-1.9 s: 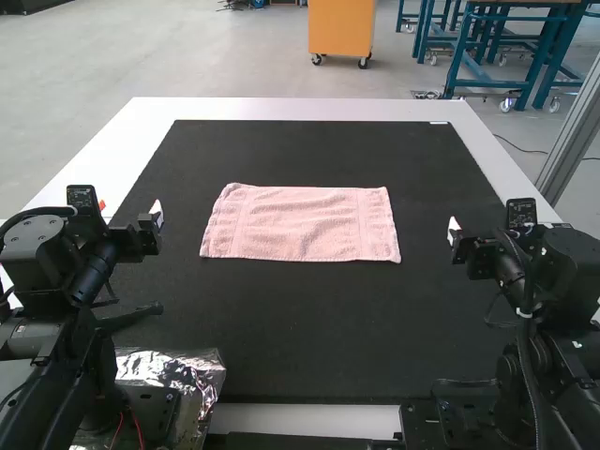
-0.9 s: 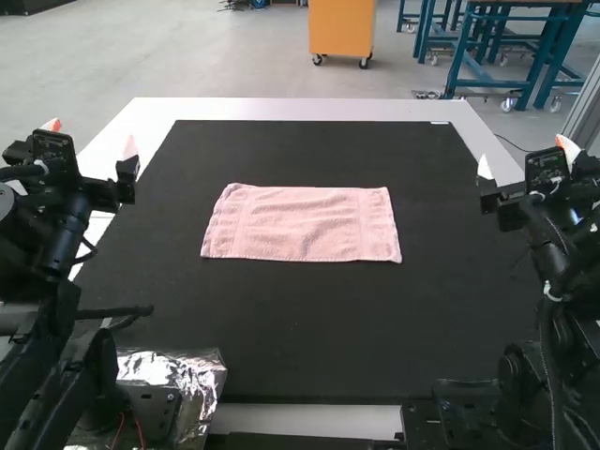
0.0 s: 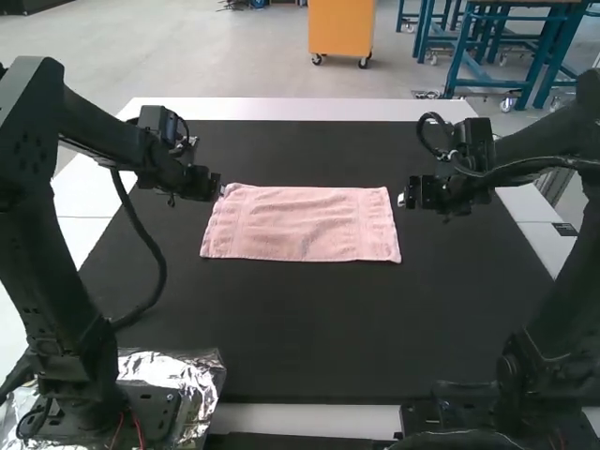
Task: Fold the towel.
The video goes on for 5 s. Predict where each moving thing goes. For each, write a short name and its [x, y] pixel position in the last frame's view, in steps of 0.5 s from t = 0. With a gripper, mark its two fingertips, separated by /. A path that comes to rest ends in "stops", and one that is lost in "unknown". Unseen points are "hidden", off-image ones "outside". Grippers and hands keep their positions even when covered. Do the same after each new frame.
pink towel: [302, 223] [302, 223] [302, 223] [301, 223] [301, 223] [300, 223] [301, 230] [300, 240] [300, 245] stops
robot's left gripper: [186, 191]/[222, 193] [193, 195]/[227, 196] [198, 190]/[230, 193] [198, 199]/[230, 202] [218, 200]/[218, 200] [214, 188]/[214, 188] [210, 189]/[210, 189] [203, 216]/[203, 216] [184, 238]/[218, 238] [175, 195]/[212, 195] [175, 195]/[212, 195]
robot's right gripper: [404, 199]/[439, 200] [378, 195]/[409, 193] [373, 196]/[403, 193] [372, 196]/[402, 193] [384, 196]/[384, 196] [389, 186]/[389, 186] [397, 193]/[397, 193] [400, 228]/[400, 228] [386, 251]/[415, 251] [387, 229]/[418, 228] [380, 240]/[402, 238]

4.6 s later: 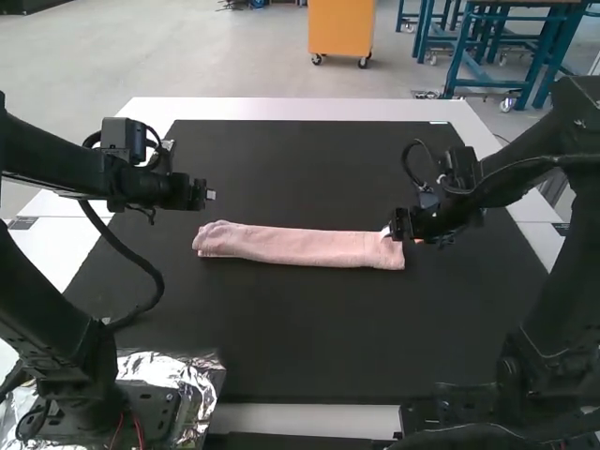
pink towel: [300, 246] [302, 245] [323, 243] [315, 237] [293, 237] [280, 238] stops
robot's left gripper: [175, 195]/[212, 195] [175, 195]/[212, 195] [175, 191]/[212, 191] [168, 185]/[206, 185] [148, 183]/[187, 181] [141, 187]/[181, 185] [142, 192]/[181, 189] [142, 192]/[181, 189] [145, 192]/[184, 190] [147, 183]/[187, 180] [156, 163]/[196, 160]
robot's right gripper: [386, 234]/[416, 233] [387, 241]/[395, 241] [421, 220]/[421, 220] [358, 211]/[358, 211] [301, 211]/[301, 211] [266, 219]/[267, 219] [232, 187]/[253, 184] [273, 202]/[273, 202] [266, 217]/[266, 217] [264, 233]/[264, 233] [270, 148]/[270, 148]

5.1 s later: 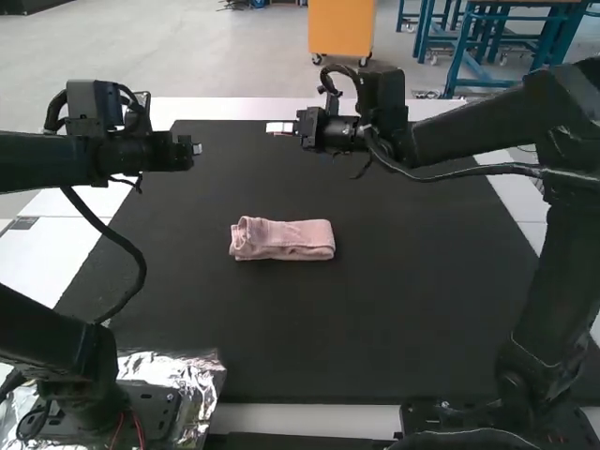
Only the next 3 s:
robot's left gripper: [157, 150]/[197, 147] [134, 95]/[182, 93] [22, 29]/[97, 34] outside/[73, 49] [111, 160]/[169, 175] [141, 202]/[189, 213] [141, 203]/[189, 214]
robot's right gripper: [277, 123]/[284, 124] outside [560, 0]/outside [578, 44]/outside [479, 172]/[541, 166] [459, 220]/[512, 214] [459, 220]/[512, 214]

